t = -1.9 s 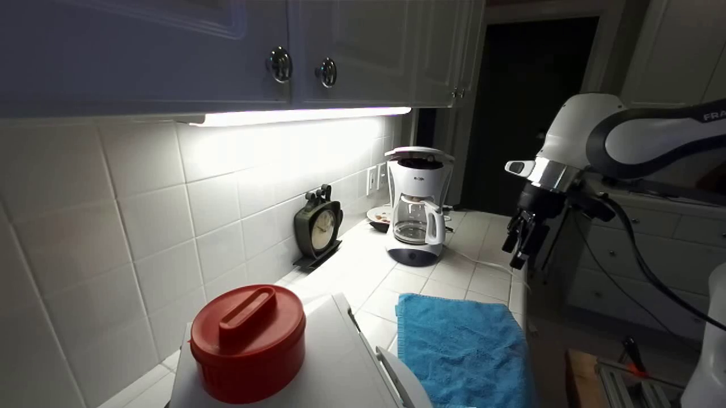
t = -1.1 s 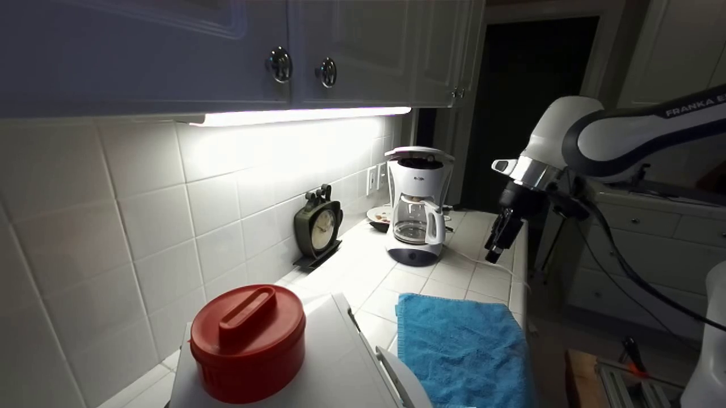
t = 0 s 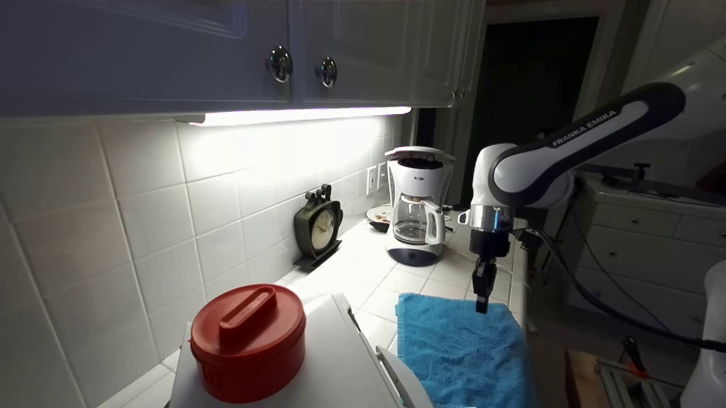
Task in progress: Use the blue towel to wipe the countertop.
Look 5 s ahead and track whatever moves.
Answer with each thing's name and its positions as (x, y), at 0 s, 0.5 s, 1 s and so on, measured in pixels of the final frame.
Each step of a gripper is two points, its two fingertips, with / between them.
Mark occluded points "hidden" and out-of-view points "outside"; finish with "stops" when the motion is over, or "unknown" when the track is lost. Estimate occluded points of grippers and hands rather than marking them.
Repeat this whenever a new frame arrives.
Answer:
blue towel: (462, 350) (462, 350) (462, 350) (462, 350) (462, 350) (461, 350) (460, 348) (452, 338) (442, 324) (433, 317) (433, 317)
crumpled white paper: hidden hidden hidden hidden hidden hidden (456, 406) (448, 397) (436, 384) (431, 379) (431, 379)
gripper: (482, 311)/(482, 311) (464, 316)/(464, 316) (454, 325)/(454, 325) (445, 324)/(444, 325) (438, 320)/(438, 320) (444, 326)/(444, 326) (442, 326)/(442, 326) (432, 317)/(432, 317) (424, 302)/(424, 302) (416, 294)/(415, 294) (420, 275)/(412, 281)

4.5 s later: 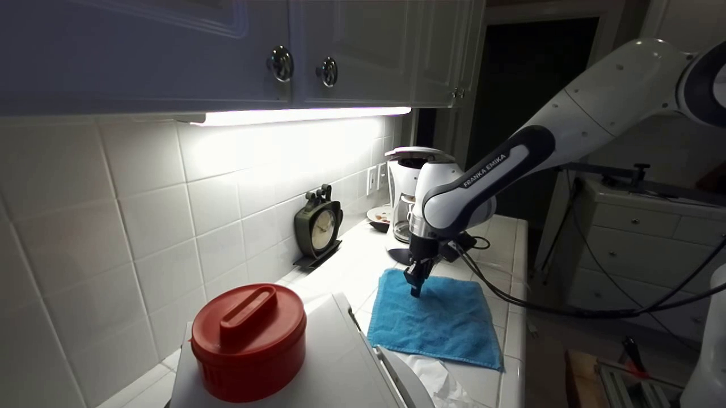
blue towel: (433, 317) (433, 317) (433, 317) (433, 317) (433, 317) (433, 315) (437, 315) (435, 322) (423, 326) (408, 320) (411, 309)
crumpled white paper: (431, 379) (431, 379) (431, 379) (431, 379) (431, 379) (431, 379) (431, 379) (432, 382) (431, 389) stops
gripper: (416, 294)/(416, 295) (419, 276)/(411, 281) (440, 286)/(427, 300) (439, 296)/(426, 312) (437, 305)/(427, 317) (432, 308)/(430, 311) (433, 307)/(433, 308) (434, 316)/(434, 317) (421, 323)/(421, 324) (398, 309)/(398, 310) (400, 296)/(399, 297)

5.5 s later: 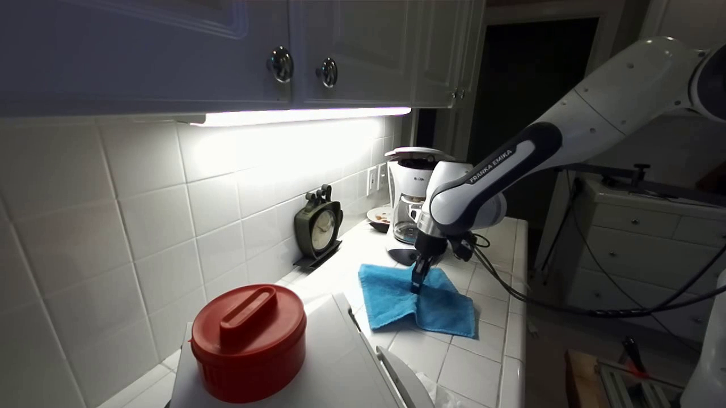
blue towel: (414, 299) (428, 315) (424, 314) (415, 308) (406, 302) (419, 304) (427, 321) (412, 325) (394, 312) (402, 304) (424, 320)
gripper: (416, 291)/(415, 291) (429, 310)/(429, 311) (419, 320)/(418, 321) (402, 314)/(401, 315) (405, 298)/(405, 299) (418, 298)/(418, 299) (424, 314)/(424, 315) (410, 321)/(410, 322) (391, 307)/(391, 308) (402, 293)/(402, 294) (425, 310)/(425, 310)

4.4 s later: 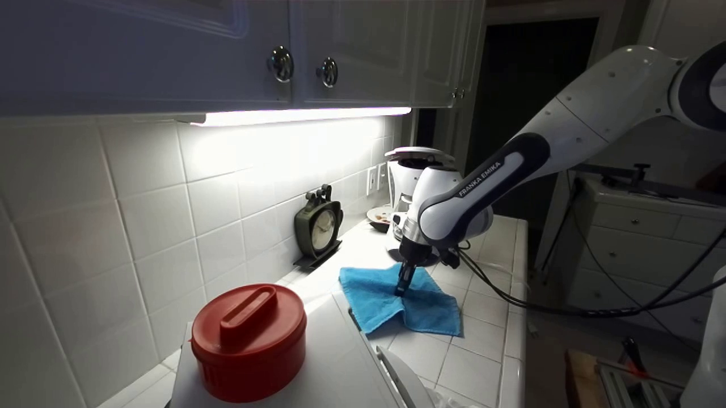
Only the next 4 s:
blue towel: (398, 300) (420, 317) (425, 329) (413, 328) (409, 314) (412, 301) stops
gripper: (399, 294)/(399, 295) (421, 304)/(421, 305) (425, 324)/(425, 326) (410, 324)/(410, 325) (404, 306)/(404, 307) (417, 292)/(416, 294) (439, 263)/(429, 273) (453, 234)/(437, 245) (455, 219)/(439, 229)

